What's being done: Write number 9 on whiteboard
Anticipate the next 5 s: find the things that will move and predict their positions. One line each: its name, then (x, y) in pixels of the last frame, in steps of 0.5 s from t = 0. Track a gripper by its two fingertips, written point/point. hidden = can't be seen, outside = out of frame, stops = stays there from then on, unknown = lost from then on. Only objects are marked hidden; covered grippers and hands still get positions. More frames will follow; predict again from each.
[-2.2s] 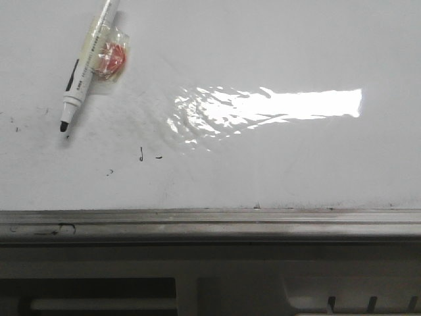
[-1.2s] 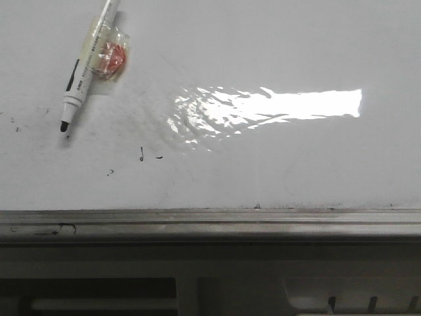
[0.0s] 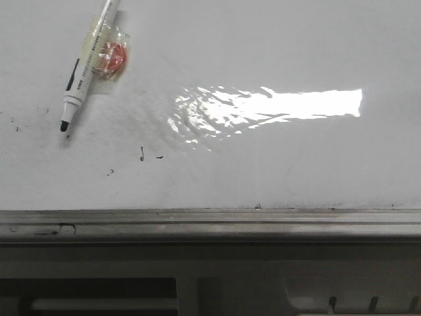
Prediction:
white marker with taped red magnet: (94, 58) (104, 65) (113, 72) (127, 81) (147, 94) (153, 101) (214, 128) (298, 135) (274, 70) (249, 5) (276, 9)
left gripper: outside outside outside (123, 130)/(88, 50) (125, 169)/(105, 113) (127, 180)/(113, 137) (128, 173)/(115, 135) outside outside outside outside
right gripper: outside outside outside outside outside (209, 21)/(228, 24) (198, 93)/(218, 92) (287, 154)/(303, 142) outside outside outside

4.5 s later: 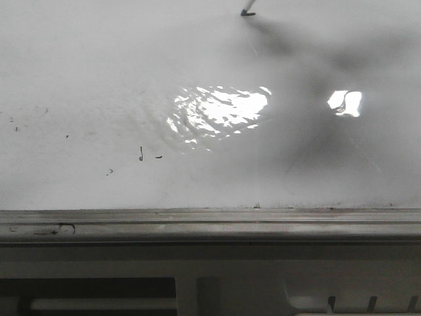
white marker with taped red magnet: (249, 5) (276, 9) (302, 14) (323, 83) (299, 47) (241, 20) (214, 24) (198, 43) (171, 95) (135, 85) (130, 47)
left gripper: outside outside outside outside (124, 86)/(109, 79) (204, 78)/(187, 71) (232, 101)/(209, 89) (223, 138)/(199, 120) (186, 212)/(171, 186) (149, 173)/(148, 124) (147, 107)/(167, 43)

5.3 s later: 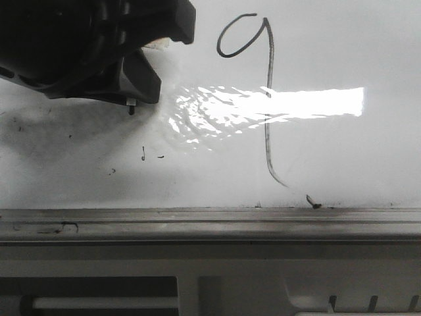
white marker with taped red magnet: (138, 36) (140, 38) (151, 58) (150, 58) (150, 58) (150, 58) (150, 58) (150, 58) (150, 58) stops
left gripper: (158, 92)/(192, 28) (158, 87)/(191, 14) (166, 72)/(184, 0) (79, 43)/(146, 23) outside outside outside outside outside outside outside

